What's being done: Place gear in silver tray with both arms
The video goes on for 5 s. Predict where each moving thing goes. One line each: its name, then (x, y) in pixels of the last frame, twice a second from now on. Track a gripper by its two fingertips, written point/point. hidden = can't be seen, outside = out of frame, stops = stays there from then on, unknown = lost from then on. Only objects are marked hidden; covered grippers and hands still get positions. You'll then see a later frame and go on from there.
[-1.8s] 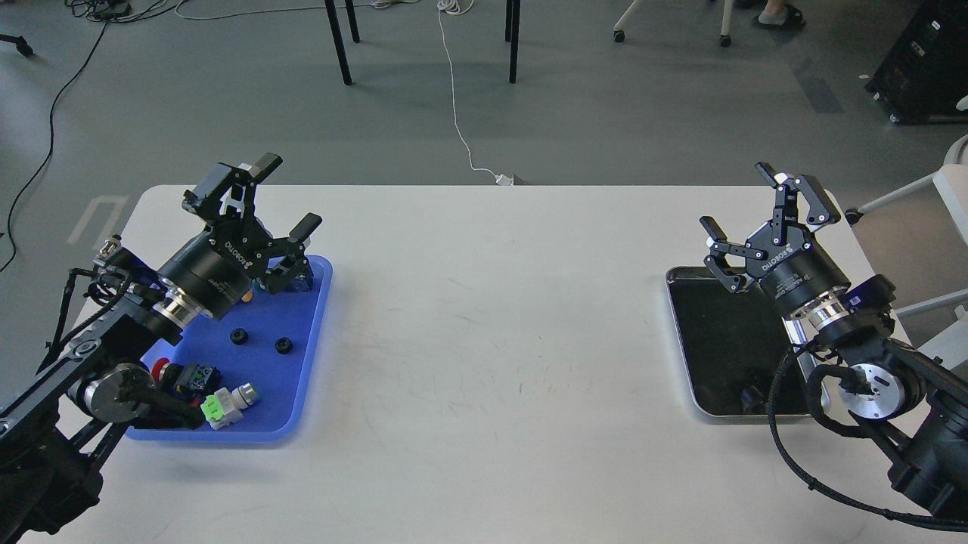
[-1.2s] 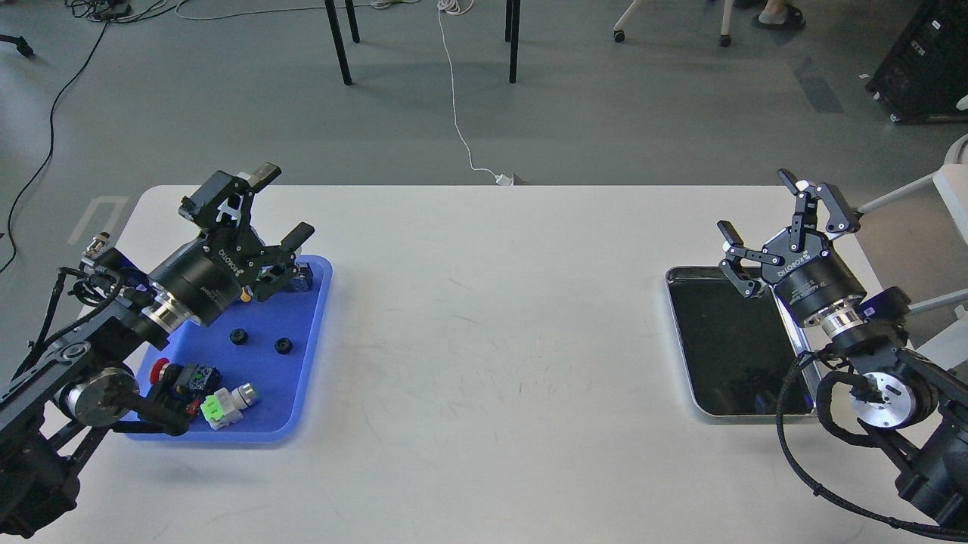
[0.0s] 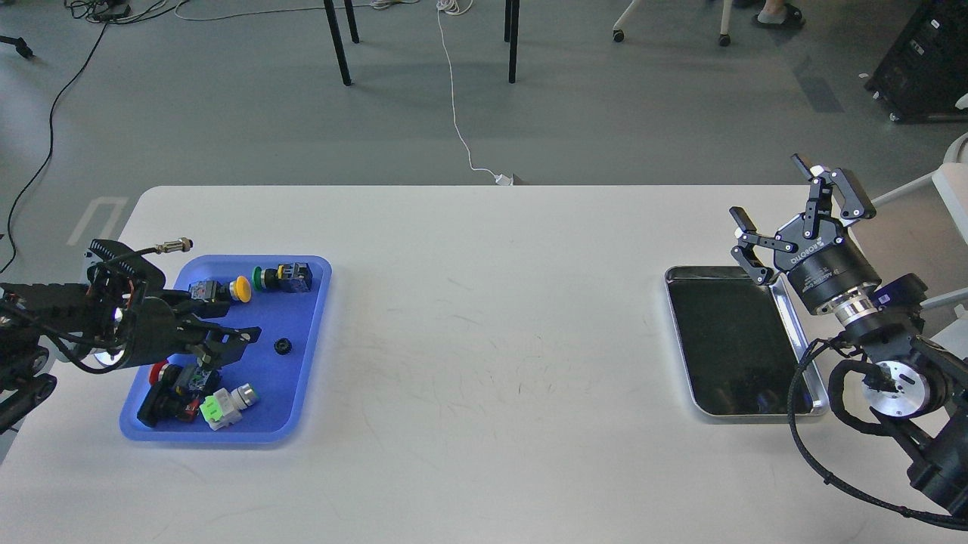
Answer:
small black gear: hidden hidden (237, 335) (252, 324) (288, 296) (354, 276) (486, 291) (527, 338) (525, 361) (520, 363) (516, 370)
robot's left gripper: (257, 332)/(229, 311) (248, 339)/(221, 322) (249, 342)/(224, 326) (249, 343)/(234, 333) (247, 331)/(242, 328) (346, 266)/(341, 260) (496, 291)/(493, 283) (550, 357)/(549, 349) (526, 367)/(525, 357) (527, 368)/(526, 355) (521, 388)/(516, 355)
robot's right gripper: (794, 157)/(736, 205) (802, 152)/(742, 200) (806, 150)/(745, 198) (806, 151)/(746, 199) (805, 151)/(745, 199) (812, 154)/(752, 201) (821, 156)/(761, 203) (824, 154)/(764, 202) stops

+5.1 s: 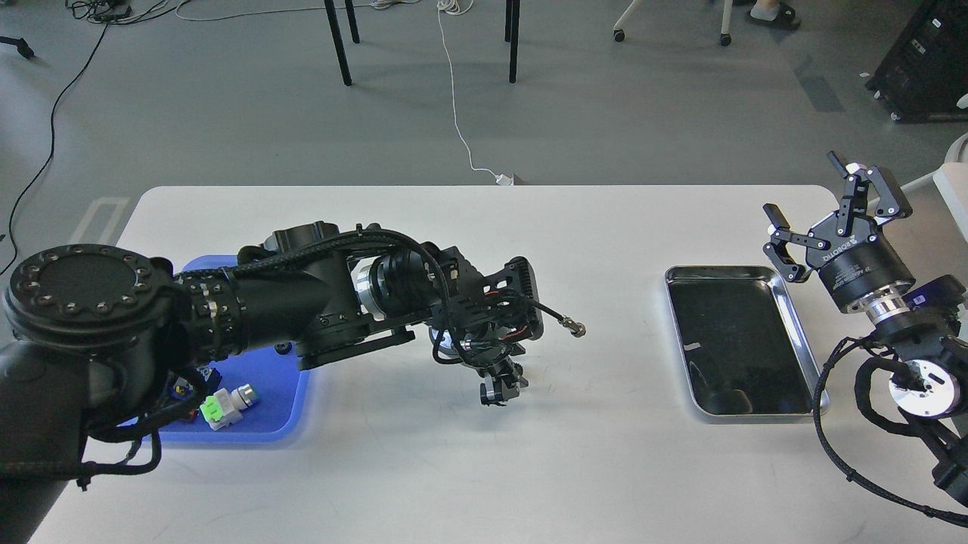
robot's left gripper: (523, 392)/(517, 349) (649, 302)/(611, 259) (370, 158)/(377, 203) (234, 165)/(278, 214) (213, 149)/(265, 198) (203, 147)/(257, 196) (200, 146)/(255, 195) (199, 145)/(254, 194) (194, 141)/(250, 190) stops
robot's right gripper: (831, 154)/(770, 202) (845, 144)/(783, 194) (788, 134)/(746, 191) (574, 250)/(610, 243) (512, 363)/(535, 314) (495, 393)/(507, 355) (496, 394)/(508, 357) (506, 383)/(517, 351) (506, 385)/(516, 358) (511, 386)/(517, 368) (510, 382)/(512, 376)

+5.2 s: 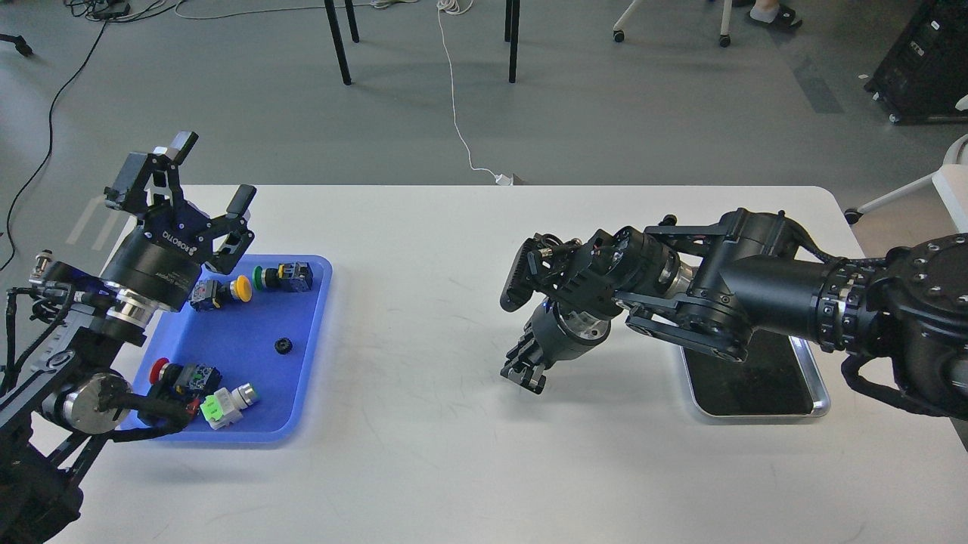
small black gear: (513, 364) (679, 271) (754, 306) (738, 322) (728, 325) stops
robot's left gripper: (189, 137)/(246, 186) (198, 139)/(255, 187) (207, 136)/(264, 185) (206, 135)/(263, 184) (204, 129)/(261, 179) (357, 219)/(347, 242) (321, 309)/(298, 281) (314, 345)/(295, 318) (296, 349)/(277, 324) (290, 349)/(271, 325) (289, 354)/(270, 331)
robot's right gripper: (511, 372)/(513, 366) (682, 274)/(686, 268) (765, 312)/(770, 307) (729, 328)/(746, 311) (690, 293)/(732, 265) (668, 126)/(661, 180) (705, 149)/(681, 204) (709, 146)/(684, 201) stops

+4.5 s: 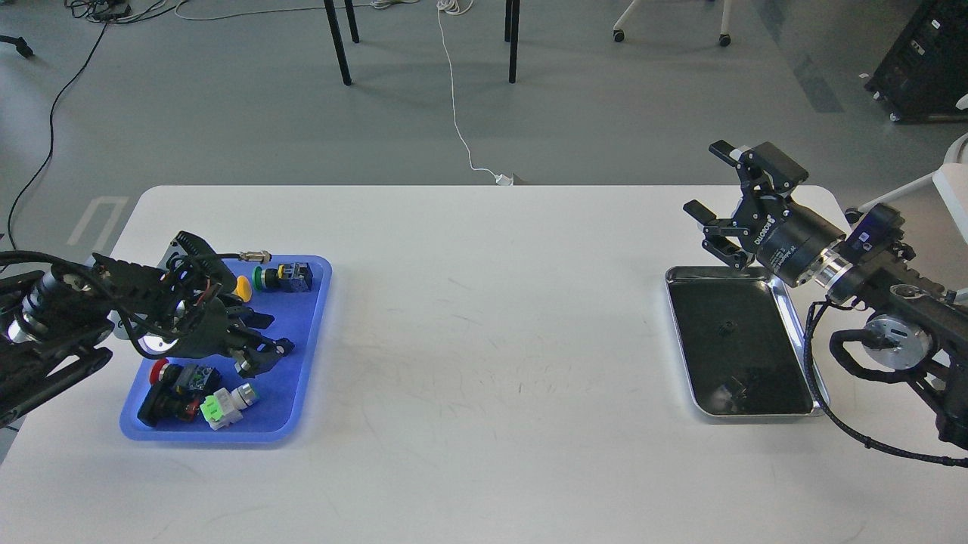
small black gear: (283, 346) (282, 345) (280, 344) (313, 324) (463, 302) (509, 359) (537, 386) (548, 397) (548, 408) stops
robot's left gripper: (290, 349)/(270, 325) (290, 354)/(271, 332) (284, 348)/(278, 341) (294, 313)/(288, 306) (463, 305)/(459, 295) (512, 368)/(510, 358) (537, 397)/(535, 385) (554, 412)/(552, 396) (549, 415)/(546, 390) (518, 333)/(501, 277) (417, 151)/(400, 179)
robot's right gripper: (713, 147)/(688, 202) (713, 146)/(688, 201) (714, 149)/(689, 203) (718, 144)/(692, 199) (721, 141)/(694, 196) (727, 139)/(699, 194) (726, 140)/(699, 195) (726, 141)/(699, 196) (726, 141)/(699, 196) (743, 135)/(716, 191) (639, 180)/(656, 214)

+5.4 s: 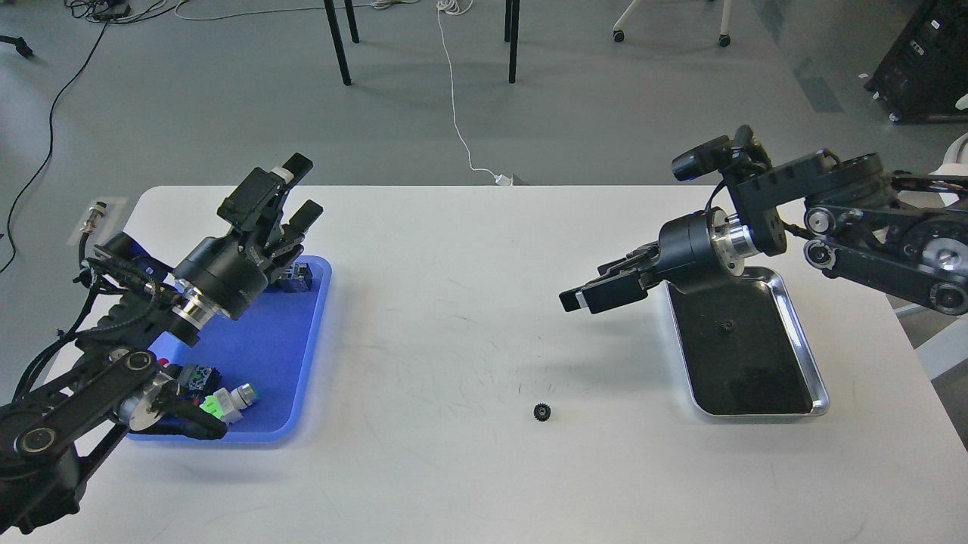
small black gear: (541, 413) (541, 413) (541, 413) (541, 413) (541, 413) (541, 413) (588, 400) (678, 375) (768, 350) (753, 374) (752, 376)
robot's left gripper: (297, 161)/(312, 205) (288, 161)/(306, 205) (289, 158)/(308, 202) (276, 148)/(297, 193) (270, 144)/(294, 191) (269, 144)/(293, 190) (260, 140)/(286, 187) stops
robot's right gripper: (564, 309)/(599, 281) (567, 423)/(581, 369) (543, 451)/(546, 391) (531, 447)/(532, 393) (541, 437)/(542, 400) (544, 422)/(544, 411) (559, 371)/(560, 364) (726, 333)/(729, 326) (767, 358)/(772, 350) (744, 385)/(761, 356) (656, 271)/(695, 255)

